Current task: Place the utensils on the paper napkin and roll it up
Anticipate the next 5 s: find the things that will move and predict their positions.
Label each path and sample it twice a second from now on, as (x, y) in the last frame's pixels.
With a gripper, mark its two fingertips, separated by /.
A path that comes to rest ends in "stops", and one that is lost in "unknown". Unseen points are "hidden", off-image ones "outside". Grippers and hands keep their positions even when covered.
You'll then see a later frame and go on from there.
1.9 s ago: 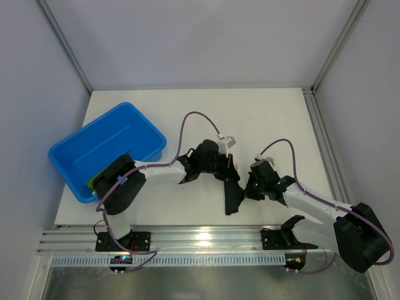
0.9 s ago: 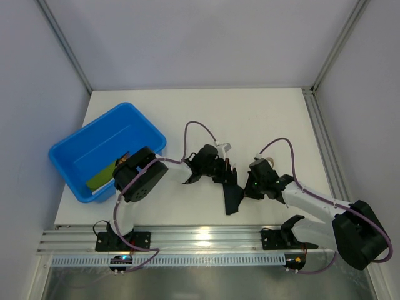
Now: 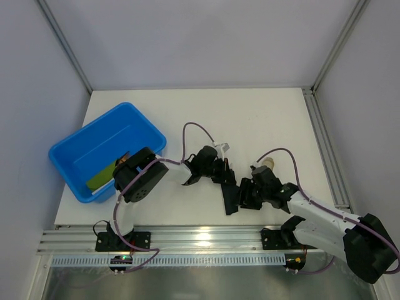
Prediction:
robot's left gripper: (235, 183)/(235, 183) (236, 183)/(236, 183) (235, 182)/(235, 182) (230, 163)/(232, 164) (205, 192)/(217, 192) (209, 198)/(226, 193) (214, 200)/(229, 190) (222, 199)/(235, 187) (226, 196)/(238, 183) (229, 192)/(236, 184) (230, 190)/(231, 189)
robot's right gripper: (232, 204)/(241, 206) (229, 202)/(233, 204) (231, 203)/(231, 203) stops

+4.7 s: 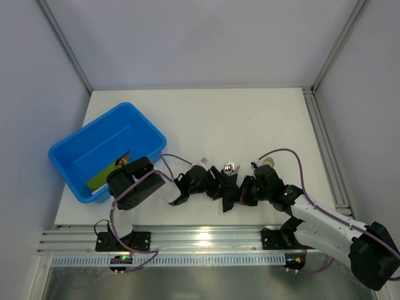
black napkin roll with utensils: (229, 187) (229, 187) (227, 181) (228, 174) (223, 168) (216, 163) (209, 158) (210, 157) (208, 155) (205, 157) (203, 158)
robot's left gripper: (230, 191)/(235, 185) (231, 189)/(231, 188) (229, 185)/(230, 185) (231, 174)/(232, 174) (227, 165)/(228, 166) (212, 157)/(213, 158) (211, 158)/(212, 158) (212, 157)/(213, 157) (211, 155)/(212, 155) (211, 155)/(212, 155) (207, 158)/(208, 158)
robot's right gripper: (230, 200)/(230, 200) (230, 200)/(230, 200) (232, 192)/(244, 195) (235, 188)/(248, 190) (234, 168)/(246, 168) (219, 166)/(228, 163) (213, 168)/(220, 164) (208, 164)/(215, 160) (207, 168)/(214, 163) (205, 167)/(211, 162) (209, 168)/(219, 162)

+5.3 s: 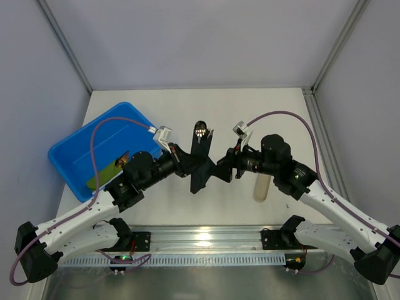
black napkin roll with utensils: (201, 159) (200, 160) (198, 161) (198, 162) (197, 164) (193, 164) (190, 162) (188, 160) (185, 158) (184, 156) (182, 155)
robot's left gripper: (204, 158)/(205, 158) (202, 160)/(203, 160) (200, 161)/(201, 161) (201, 162)/(202, 162) (199, 165)/(200, 165) (195, 163)/(196, 164) (193, 163)/(194, 163) (190, 159)/(191, 159) (188, 157)/(190, 157) (188, 154)/(189, 154) (187, 154)/(188, 154)
robot's right gripper: (209, 171)/(216, 163) (203, 174)/(206, 168) (204, 170)/(206, 163) (204, 172)/(204, 171) (207, 171)/(207, 171) (207, 170)/(207, 170) (209, 170)/(213, 164) (195, 170)/(201, 164) (185, 170)/(192, 164) (181, 169)/(188, 162) (177, 171)/(181, 165)

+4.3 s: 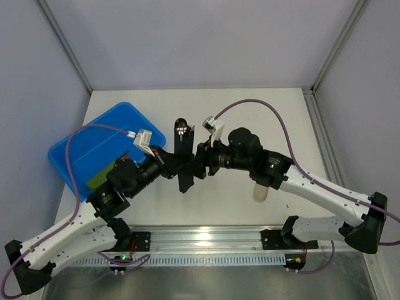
black napkin roll with utensils: (184, 157) (182, 155) (181, 154) (182, 156) (182, 159) (182, 164) (183, 166) (183, 167) (183, 168) (176, 168) (164, 162)
robot's left gripper: (188, 156)/(189, 156) (187, 154)/(188, 154) (186, 153)/(187, 153) (187, 155)/(188, 156) (188, 158)/(189, 159) (184, 160)/(190, 162) (189, 164)/(193, 166) (193, 166)/(194, 166) (192, 165)/(193, 165) (185, 165)/(186, 165) (177, 160)/(179, 160)
robot's right gripper: (183, 169)/(191, 162) (177, 172)/(182, 165) (177, 169)/(179, 165) (179, 171)/(180, 168) (179, 175)/(180, 171) (180, 178)/(181, 176) (181, 180)/(181, 178) (182, 180)/(182, 179) (182, 180)/(183, 178) (191, 171)/(195, 160) (207, 158)/(217, 154)

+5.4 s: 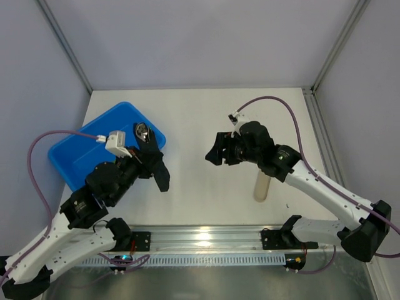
black napkin roll with utensils: (152, 156) (147, 133) (130, 136) (116, 139) stops
robot's left gripper: (161, 153)/(163, 153) (153, 125)/(155, 124) (132, 134)/(132, 133) (115, 141)/(115, 139) (113, 139)/(113, 138) (114, 138)/(113, 136) (112, 136)/(112, 135) (112, 137)/(112, 135) (113, 136)/(112, 135) (115, 136)/(111, 128) (116, 140)/(109, 126)
robot's right gripper: (207, 156)/(220, 155) (217, 151)/(231, 149) (225, 161)/(240, 161) (225, 151)/(241, 150) (229, 153)/(245, 151) (229, 153)/(245, 152) (231, 155)/(246, 153) (232, 155)/(248, 154) (234, 155)/(249, 154) stops

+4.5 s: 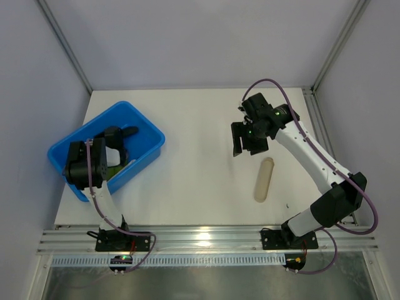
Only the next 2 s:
robot's left gripper: (115, 136)/(110, 128) (116, 140)/(108, 125) (117, 143)/(109, 126) (118, 148)/(110, 130) (119, 156)/(112, 138)

